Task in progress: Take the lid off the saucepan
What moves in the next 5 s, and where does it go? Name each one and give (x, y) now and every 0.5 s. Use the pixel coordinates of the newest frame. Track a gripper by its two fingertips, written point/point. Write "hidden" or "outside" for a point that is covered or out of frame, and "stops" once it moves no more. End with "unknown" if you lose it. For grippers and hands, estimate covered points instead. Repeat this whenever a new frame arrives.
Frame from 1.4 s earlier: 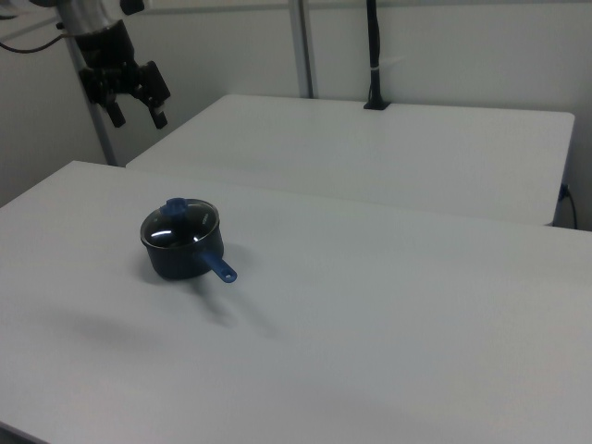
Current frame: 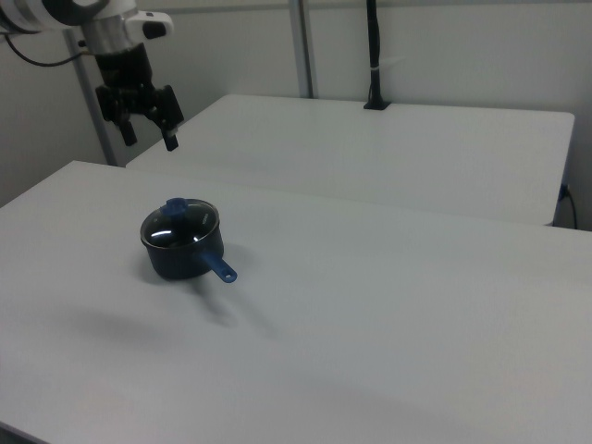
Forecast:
glass lid with blue knob: (180, 223) (180, 223) (180, 223) (180, 223) (180, 223) (180, 223) (182, 216) (234, 221) (284, 238) (297, 267) (308, 289)
gripper: (172, 148)/(134, 144) (206, 172)/(172, 163) (187, 189)/(155, 180) (192, 207)/(161, 201) (183, 214)/(157, 208) (185, 214)/(162, 209) (184, 213)/(164, 209) (219, 190)/(199, 186) (306, 240)/(284, 235) (316, 277)/(294, 271) (322, 273)/(287, 263)

